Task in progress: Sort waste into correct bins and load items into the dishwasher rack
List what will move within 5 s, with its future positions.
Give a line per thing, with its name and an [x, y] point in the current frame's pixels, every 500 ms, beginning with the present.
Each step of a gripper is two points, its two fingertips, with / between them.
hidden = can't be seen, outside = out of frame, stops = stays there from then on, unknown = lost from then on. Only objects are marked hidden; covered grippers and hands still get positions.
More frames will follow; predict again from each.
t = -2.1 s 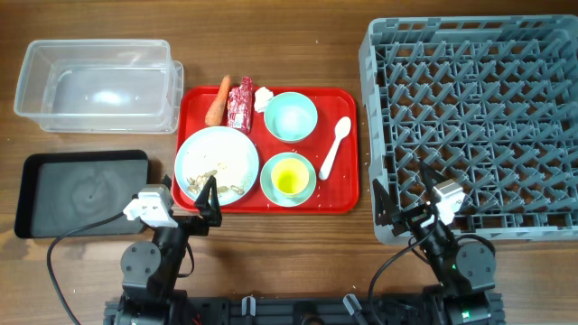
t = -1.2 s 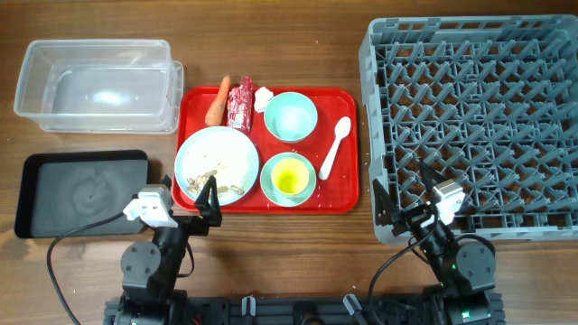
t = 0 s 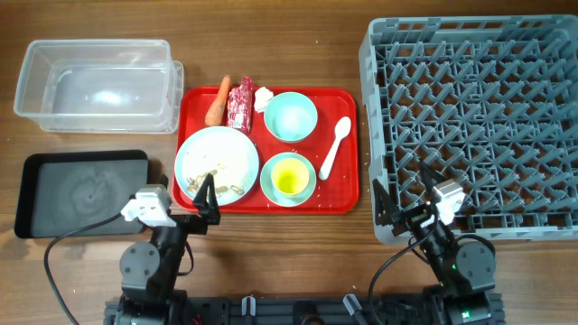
yellow cup: [290, 176] [290, 176] [290, 176] [288, 169] [277, 136] [280, 107] [305, 109] [383, 116] [415, 155] [401, 155] [401, 155]
robot's left gripper: [167, 177]/[210, 177] [161, 150]/[203, 148] [206, 114]/[245, 98] [269, 163]/[290, 163] [270, 158]/[270, 158] [274, 114]/[274, 114] [282, 122]/[286, 113] [235, 109]/[255, 88] [228, 112]/[252, 91] [219, 125]/[247, 101] [132, 140]/[174, 110]
robot's right gripper: [376, 182]/[419, 165] [390, 163]/[433, 149] [358, 117]/[400, 116] [358, 122]/[399, 126] [358, 128]/[399, 132] [317, 126]/[334, 101] [294, 132]/[300, 109] [408, 143]/[431, 150] [406, 156]/[439, 170] [323, 123]/[349, 119] [315, 115]/[325, 116]

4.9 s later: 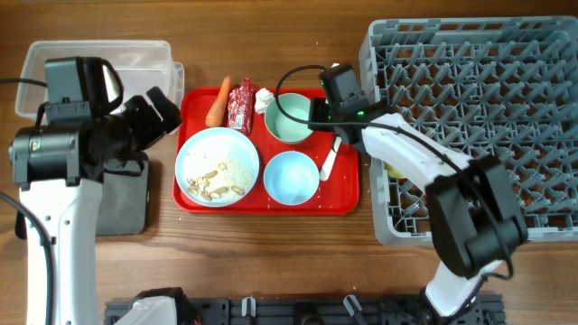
mint green bowl: [291, 117] [312, 94] [468, 71] [481, 64] [459, 71] [437, 80] [433, 82] stops
light blue bowl: [291, 178] [291, 178] [291, 178] [291, 178] [291, 178] [291, 178] [292, 177] [439, 106] [541, 60] [519, 79] [504, 93]
robot's right gripper: [312, 112]/[331, 114] [343, 96]/[343, 96] [504, 72]/[505, 73] [499, 63]/[500, 62] [418, 54]/[453, 41] [306, 135]/[340, 129] [313, 182]/[320, 182] [435, 75]/[436, 75] outside [538, 70]/[539, 70] [474, 58]/[511, 56]

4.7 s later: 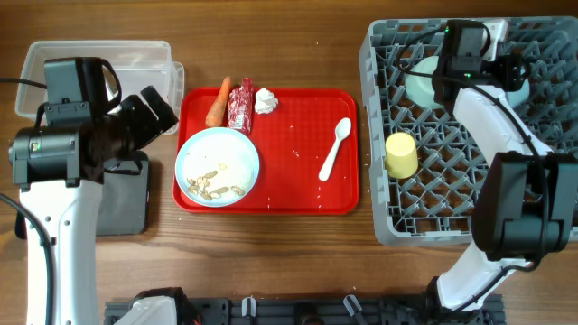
light blue bowl: [509, 88] [500, 97] [493, 104] stops
white plastic spoon: [335, 148] [335, 148] [333, 148] [344, 127] [387, 76] [386, 82] stops
robot's left gripper: [128, 139]/[170, 109] [128, 139]/[170, 109] [128, 139]/[170, 109] [128, 139]/[170, 109] [128, 139]/[170, 109] [128, 139]/[170, 109] [128, 139]/[170, 109] [128, 139]/[170, 109] [128, 139]/[170, 109] [128, 139]/[170, 109] [233, 101]/[268, 93]
robot's right gripper: [501, 71]/[532, 69] [393, 65]/[427, 60] [319, 138]/[342, 146] [329, 124]/[332, 124] [396, 64]/[402, 63] [367, 76]/[415, 70] [396, 143]/[451, 129] [433, 161]/[487, 163] [461, 162]/[512, 177] stops

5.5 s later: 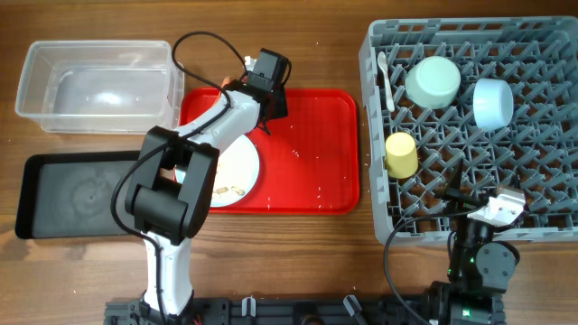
red snack wrapper: hidden [240, 106] [240, 106] [240, 106] [205, 104] hidden [144, 96] stops
orange carrot: [218, 102] hidden [218, 102] hidden hidden [214, 102] [214, 102] [177, 98] [133, 94] [116, 105] [109, 177]
robot's left gripper: [266, 106]/[275, 105] [172, 72]/[173, 72] [197, 93]/[221, 86] [232, 112]/[256, 111] [190, 66]/[190, 66] [160, 90]/[187, 79] [196, 106]/[221, 104] [205, 107]/[215, 108] [128, 77]/[136, 68] [124, 100]/[129, 90] [120, 188]/[126, 178]

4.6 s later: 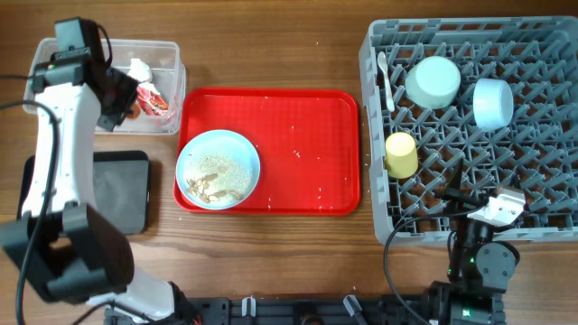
orange carrot: [115, 107] [108, 188] [105, 212] [103, 218] stops
light blue plate: [218, 170] [218, 170] [218, 170] [218, 170] [219, 167] [203, 162] [153, 164] [122, 158] [92, 164] [170, 115] [320, 84]
rice and peanut scraps: [217, 181] [217, 181] [217, 181] [217, 181] hidden hidden [138, 183] [117, 187] stops
robot's left gripper: [123, 109]/[129, 99] [121, 201]/[126, 191] [133, 199]/[145, 165] [262, 165]/[275, 165] [260, 159]/[261, 159] [252, 157]/[252, 157] [192, 143]/[193, 143] [135, 133]/[135, 133] [82, 148]/[82, 148] [123, 134]/[123, 134] [354, 55]/[354, 55]

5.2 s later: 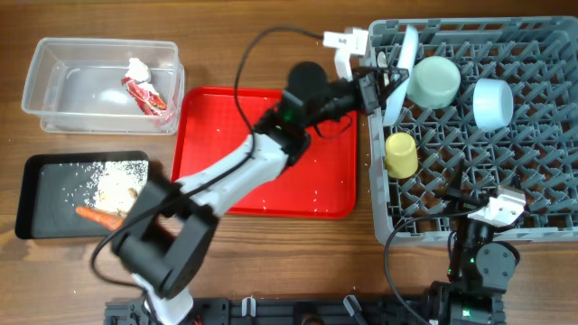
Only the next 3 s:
light blue plate: [400, 76] [393, 95] [388, 97] stops
robot's left gripper: [408, 74]/[408, 74] [356, 81]/[383, 70] [214, 136]/[263, 132] [186, 127]/[237, 143] [183, 176]/[229, 194] stops

